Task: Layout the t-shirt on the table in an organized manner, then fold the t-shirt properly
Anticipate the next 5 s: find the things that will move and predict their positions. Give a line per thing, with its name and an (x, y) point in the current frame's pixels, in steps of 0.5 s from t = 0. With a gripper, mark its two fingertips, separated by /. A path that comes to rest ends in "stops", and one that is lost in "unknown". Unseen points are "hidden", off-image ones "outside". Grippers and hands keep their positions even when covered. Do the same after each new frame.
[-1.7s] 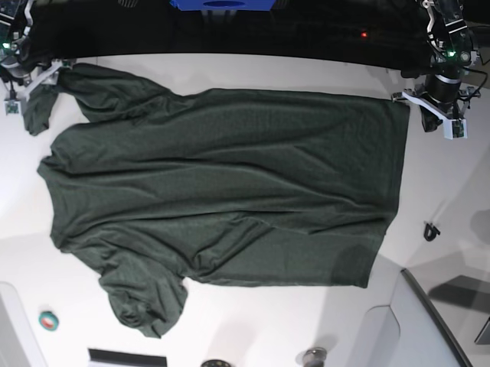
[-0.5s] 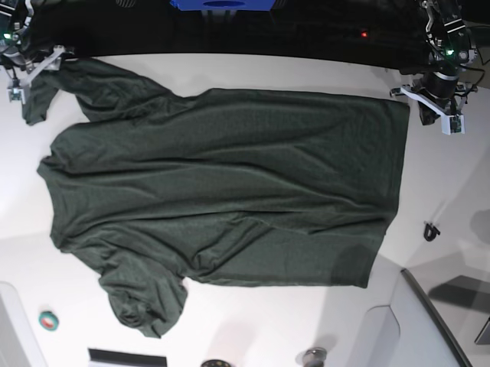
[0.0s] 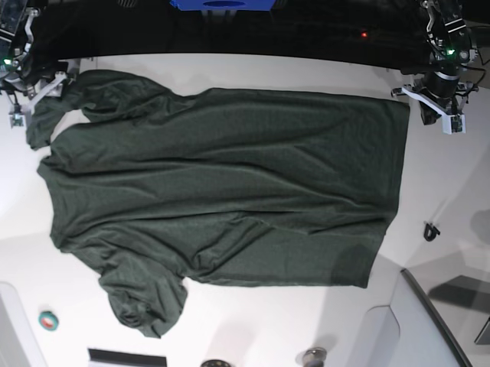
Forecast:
robot's left gripper: (428, 121)/(428, 121) (429, 121)/(428, 121) (428, 118)/(428, 118) (429, 119)/(429, 119) (429, 119)/(429, 119) (431, 120)/(431, 120) (434, 119)/(434, 119) (432, 138)/(422, 139) (403, 123)/(387, 124) (407, 125)/(390, 125) (408, 123)/(386, 125)
robot's right gripper: (62, 98)/(37, 97) (46, 149)/(21, 146) (35, 146)/(32, 146) (28, 160)/(27, 160) (118, 181)/(116, 182) (235, 206)/(233, 208) (208, 211)/(177, 233) (80, 167)/(79, 167) (69, 149)/(69, 149) (53, 158)/(52, 159) (38, 157)/(14, 148)

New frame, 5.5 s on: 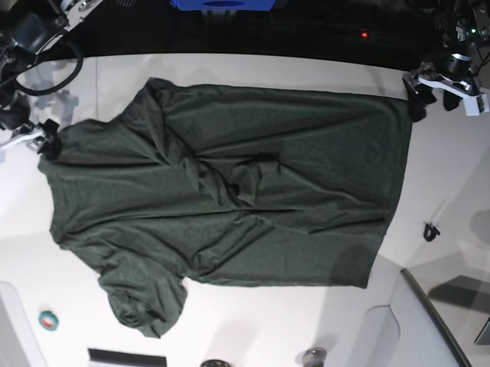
dark green t-shirt: (226, 193) (226, 193) (226, 193) (226, 193) (226, 193) (226, 192) (226, 190) (223, 182) (222, 179) (221, 176) (220, 175)
robot's left gripper: (444, 109)/(414, 119) (435, 96)/(406, 105) (426, 94)/(400, 107) (415, 109)/(392, 123) (390, 119)/(388, 120) (393, 118)/(392, 118) (392, 116)/(391, 117) (396, 109)/(395, 109) (399, 103)/(398, 103) (392, 93)/(391, 93) (398, 91)/(391, 92)
robot's right gripper: (55, 161)/(35, 147) (60, 164)/(42, 150) (70, 166)/(51, 154) (68, 164)/(51, 153) (66, 160)/(52, 150) (68, 158)/(54, 149) (67, 149)/(67, 149) (50, 128)/(50, 128) (43, 124)/(42, 124) (46, 117)/(46, 117) (53, 118)/(41, 115)

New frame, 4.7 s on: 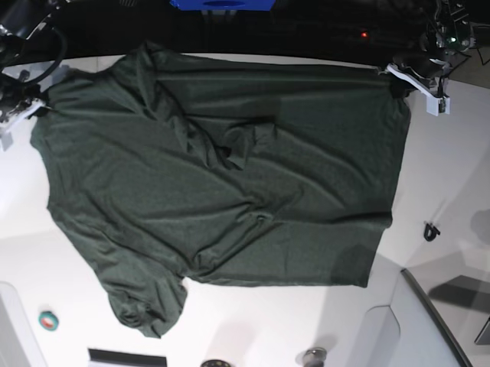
robot's left gripper: (396, 94)/(395, 94) (406, 87)/(382, 90) (460, 80)/(436, 91) (438, 108)/(438, 108) (438, 105)/(438, 105) (435, 97)/(435, 97) (435, 97)/(435, 97) (435, 97)/(435, 97) (435, 97)/(435, 97) (434, 91)/(434, 91) (436, 89)/(425, 93)
robot's right gripper: (47, 117)/(46, 116) (57, 120)/(35, 114) (45, 141)/(16, 140) (195, 147)/(195, 147) (258, 111)/(249, 147) (277, 106)/(276, 136) (266, 126)/(265, 138) (273, 208)/(272, 209) (278, 251)/(277, 252) (242, 249)/(206, 267) (61, 139)/(46, 121)

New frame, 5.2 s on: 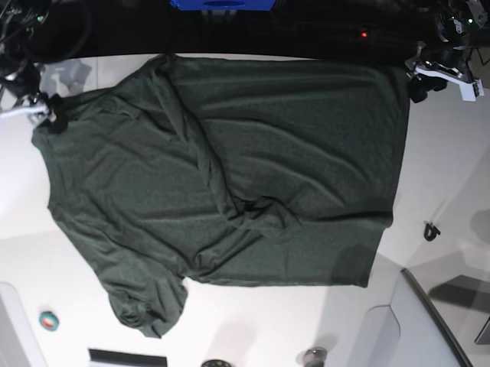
dark green t-shirt: (224, 177) (224, 177) (224, 177) (224, 177) (224, 177) (224, 177) (220, 194) (219, 192) (219, 192) (220, 188) (222, 181)
robot's left gripper: (434, 88)/(417, 98) (428, 83)/(411, 94) (405, 90)/(388, 101) (392, 93)/(392, 93) (394, 95)/(393, 96) (394, 101)/(393, 101) (403, 146)/(402, 146) (394, 131)/(393, 132) (394, 130)/(393, 131) (394, 130)/(393, 131) (404, 111)/(403, 112)
robot's right gripper: (61, 135)/(47, 117) (54, 133)/(40, 115) (46, 132)/(32, 113) (57, 126)/(43, 108) (55, 124)/(50, 117) (61, 122)/(61, 121) (49, 163)/(49, 162) (58, 128)/(41, 113) (141, 109)/(118, 102) (147, 91)/(147, 91) (150, 71)/(149, 71)

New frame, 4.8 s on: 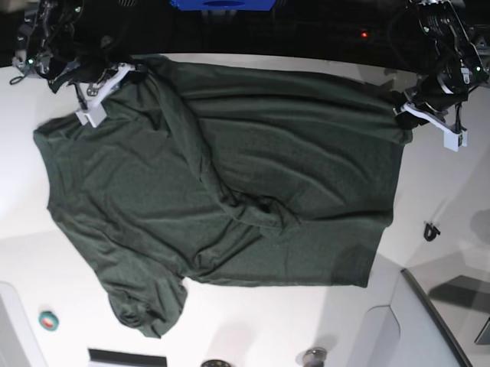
dark green t-shirt: (221, 183) (223, 177) (221, 189) (219, 192) (216, 196) (214, 200) stops
robot's left gripper: (403, 124)/(402, 124) (408, 114)/(406, 114) (399, 130)/(398, 131) (390, 155)/(389, 156) (387, 159)/(387, 159) (389, 158)/(389, 159) (407, 165)/(399, 173) (443, 167)/(427, 194) (410, 109)/(410, 109) (407, 97)/(401, 100) (405, 120)/(386, 133)
robot's right gripper: (148, 80)/(147, 80) (147, 81)/(146, 80) (151, 131)/(150, 131) (138, 153)/(137, 153) (134, 163)/(133, 162) (134, 164)/(133, 164) (131, 178)/(125, 174) (126, 185)/(108, 184) (147, 136)/(146, 136) (157, 116)/(157, 116) (157, 117)/(156, 117)

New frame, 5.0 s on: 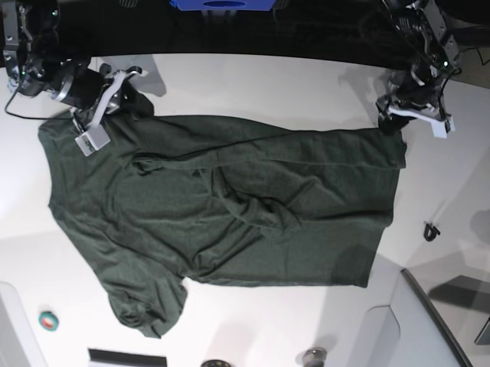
robot's left gripper: (405, 120)/(386, 133) (394, 130)/(389, 134) (407, 121)/(387, 135) (399, 131)/(391, 137) (401, 138)/(401, 138) (397, 191)/(397, 191) (374, 215)/(373, 215) (415, 187)/(381, 205) (412, 148)/(384, 171) (387, 171)/(373, 182) (387, 159)/(386, 160)
robot's right gripper: (157, 117)/(156, 117) (157, 117)/(156, 117) (157, 116)/(156, 117) (157, 116)/(156, 117) (157, 117)/(156, 117) (157, 117)/(157, 117) (158, 116)/(157, 116) (112, 130)/(97, 132) (81, 134)/(67, 132) (42, 113)/(30, 100) (46, 137)/(37, 122)

